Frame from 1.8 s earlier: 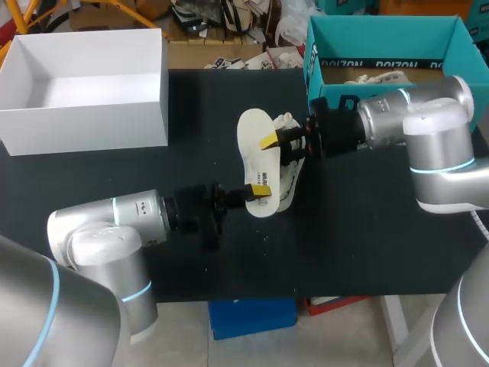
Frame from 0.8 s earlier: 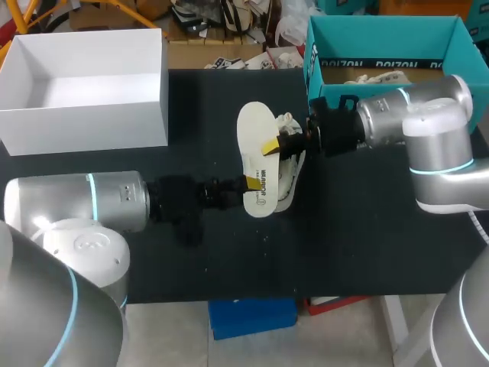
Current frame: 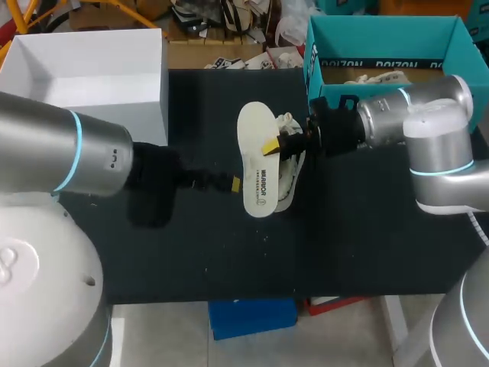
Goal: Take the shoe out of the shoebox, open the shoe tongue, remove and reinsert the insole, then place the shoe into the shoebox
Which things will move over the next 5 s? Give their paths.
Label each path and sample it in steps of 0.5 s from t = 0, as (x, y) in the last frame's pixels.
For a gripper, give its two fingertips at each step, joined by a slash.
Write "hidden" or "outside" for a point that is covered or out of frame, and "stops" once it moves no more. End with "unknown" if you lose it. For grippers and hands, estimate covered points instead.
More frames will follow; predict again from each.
robot's left gripper: (237, 187)/(204, 183) (242, 187)/(203, 185) (255, 179)/(211, 182) (263, 185)/(216, 186) (280, 188)/(235, 187) (282, 175)/(237, 174) (280, 151)/(237, 151) (275, 131)/(233, 133) (270, 115)/(229, 118) (273, 130)/(231, 133) (274, 158)/(230, 161)

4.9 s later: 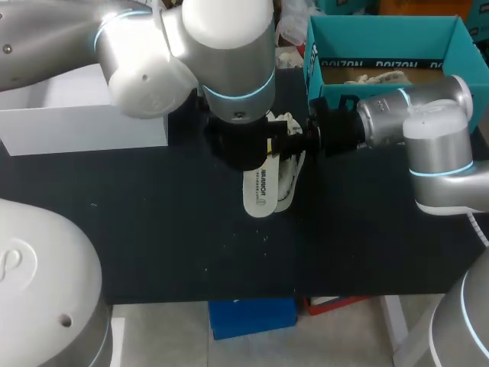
robot's left gripper: (273, 153)/(230, 155) (279, 172)/(234, 177) (270, 170)/(227, 178) (242, 171)/(206, 178) (238, 172)/(208, 184) (222, 166)/(203, 186) (220, 162)/(215, 184) (238, 156)/(236, 173) (253, 152)/(252, 160) (260, 153)/(259, 154) (259, 154)/(258, 155)

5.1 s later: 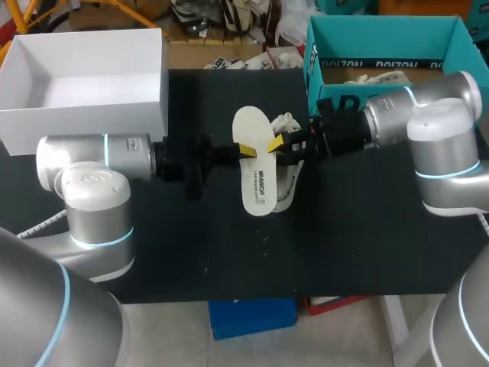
white insole: (256, 160) (238, 185) (219, 201) (210, 203) (204, 200) (198, 198) (197, 198) (197, 198) (200, 199) (205, 196) (210, 192)
robot's left gripper: (255, 155)/(255, 156) (238, 179)/(237, 181) (219, 196)/(218, 198) (212, 193)/(210, 195) (200, 193)/(199, 195) (199, 190)/(198, 192) (199, 191)/(198, 193) (199, 192)/(198, 194) (200, 192)/(200, 194) (203, 189)/(202, 191) (211, 187)/(211, 189)
robot's right gripper: (266, 150)/(270, 159) (288, 152)/(304, 174) (303, 157)/(326, 179) (301, 161)/(326, 179) (285, 158)/(314, 166) (282, 158)/(312, 164) (272, 159)/(305, 150) (260, 161)/(294, 146) (259, 166)/(288, 142) (258, 177)/(284, 150) (266, 177)/(289, 149)

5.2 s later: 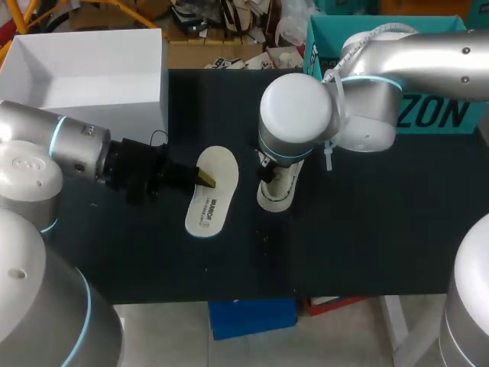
robot's right gripper: (267, 174)/(290, 146) (271, 162)/(280, 150) (275, 155)/(275, 154) (276, 140)/(276, 139) (272, 128)/(272, 128) (264, 122)/(264, 122) (261, 129)/(261, 129) (265, 128)/(265, 128) (269, 135)/(278, 117) (278, 126)/(283, 116) (269, 117)/(269, 117)

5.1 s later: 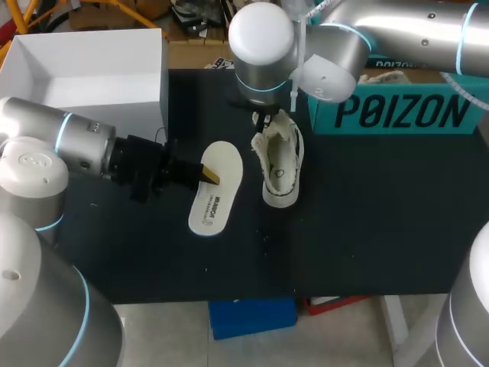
white insole: (216, 188) (215, 187) (217, 186) (220, 185) (221, 188) (221, 196) (228, 197) (227, 198) (226, 200) (227, 200) (232, 201)
robot's left gripper: (218, 182)/(217, 184) (216, 181)/(215, 183) (216, 180)/(216, 182) (222, 179)/(221, 181) (223, 181)/(222, 182) (223, 189)/(222, 190) (231, 191)/(230, 193) (232, 193)/(230, 194) (229, 195)/(228, 196) stops
robot's right gripper: (267, 117)/(267, 117) (263, 123)/(263, 123) (264, 125)/(266, 118) (269, 128)/(281, 97) (277, 125)/(292, 92) (279, 129)/(309, 103) (285, 135)/(319, 110) (281, 138)/(314, 113) (315, 150)/(345, 122) (339, 171)/(369, 143) (350, 183)/(383, 155)

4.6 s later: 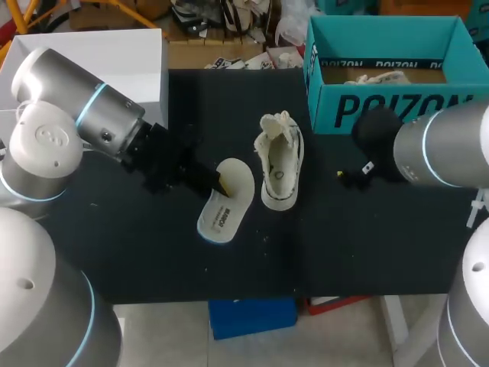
white insole: (227, 200) (233, 201) (241, 200) (256, 192) (269, 182) (273, 178) (274, 179) (274, 180) (277, 177) (279, 173) (282, 168)
robot's left gripper: (229, 195)/(228, 196) (232, 197)/(231, 199) (245, 196)/(244, 197) (259, 187)/(258, 189) (272, 181)/(271, 183) (275, 173)/(274, 174) (279, 169)/(278, 170) (276, 169)/(263, 178) (269, 184)/(260, 191) (271, 184)/(270, 185) (280, 178)/(279, 178)
robot's right gripper: (342, 175)/(373, 147) (351, 183)/(384, 155) stops

